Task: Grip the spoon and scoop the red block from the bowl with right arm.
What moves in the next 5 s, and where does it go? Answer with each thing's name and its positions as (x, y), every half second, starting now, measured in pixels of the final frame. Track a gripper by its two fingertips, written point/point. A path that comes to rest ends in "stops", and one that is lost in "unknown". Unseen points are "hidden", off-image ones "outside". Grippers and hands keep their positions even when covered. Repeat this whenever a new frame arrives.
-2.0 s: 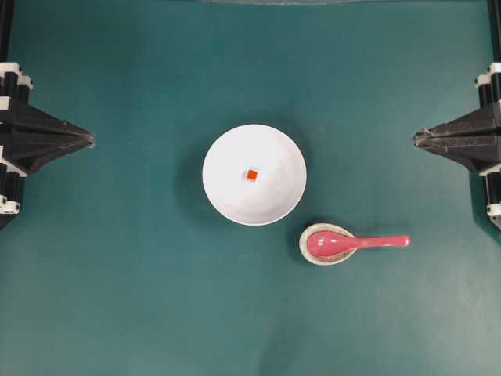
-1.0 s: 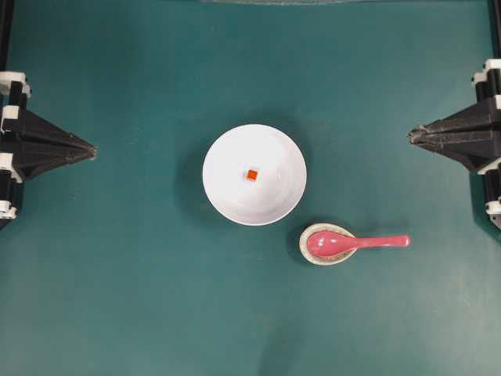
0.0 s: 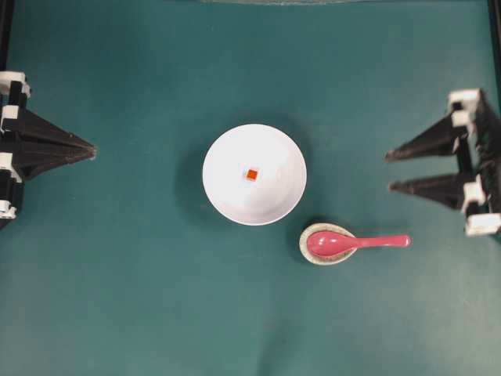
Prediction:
robot's right gripper: (396, 197)/(389, 146) (385, 245)/(376, 202) (371, 257)/(366, 217) (372, 257)/(368, 217) (374, 259)/(370, 219) (377, 260)/(372, 221) (376, 260)/(372, 221) (375, 260)/(370, 221) (374, 255)/(370, 225) (372, 254)/(369, 228) (373, 260)/(369, 223)

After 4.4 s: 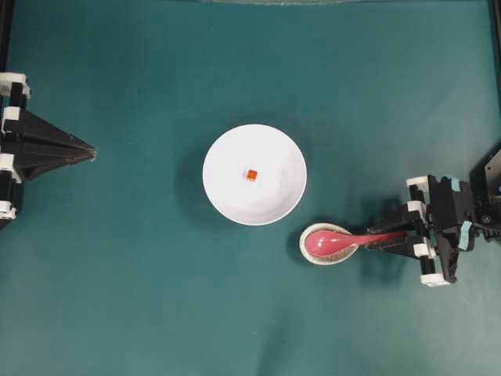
robot's right gripper: (372, 254)/(369, 228) (372, 258)/(369, 224) (374, 262)/(369, 222) (374, 261)/(370, 221) (375, 258)/(370, 222) (374, 256)/(371, 225) (374, 254)/(371, 227) (377, 256)/(373, 228) (379, 262)/(374, 223) (379, 262)/(373, 223) (369, 258)/(366, 221)

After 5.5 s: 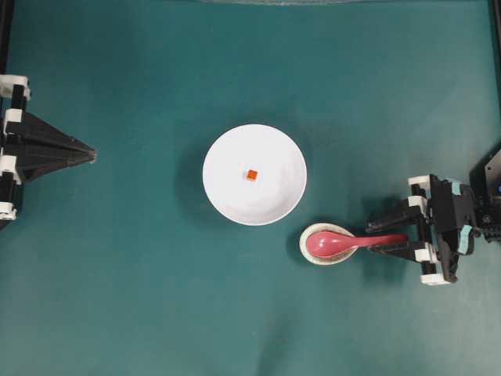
pink spoon: (352, 243) (352, 243) (352, 243) (352, 243) (352, 243) (351, 244) (351, 244) (346, 228) (335, 211) (316, 197) (293, 182)
robot's right gripper: (374, 257)/(370, 220) (375, 260)/(370, 222) (374, 257)/(370, 225) (374, 256)/(371, 226) (374, 257)/(370, 226) (374, 256)/(370, 227) (373, 256)/(369, 228) (377, 256)/(372, 227) (375, 211)/(373, 182) (350, 192)/(352, 164) (315, 186)/(318, 157)

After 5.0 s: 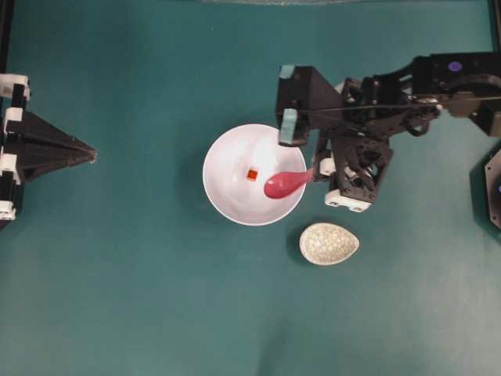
pink spoon: (293, 182) (292, 171) (282, 168) (275, 172) (268, 175) (261, 180) (246, 178) (249, 176) (247, 155) (254, 141) (262, 137)
small red block: (252, 175) (252, 175) (252, 175) (246, 180) (239, 186) (230, 190) (216, 184) (220, 181) (220, 156) (228, 140) (238, 136)
robot's right gripper: (315, 185)/(317, 157) (310, 174)/(314, 147) (296, 172)/(301, 145) (281, 169)/(286, 143) (277, 178)/(281, 152) (273, 184)/(277, 158) (260, 184)/(264, 158) (261, 183)/(265, 157) (267, 172)/(274, 146) (280, 157)/(286, 130) (296, 155)/(300, 127)

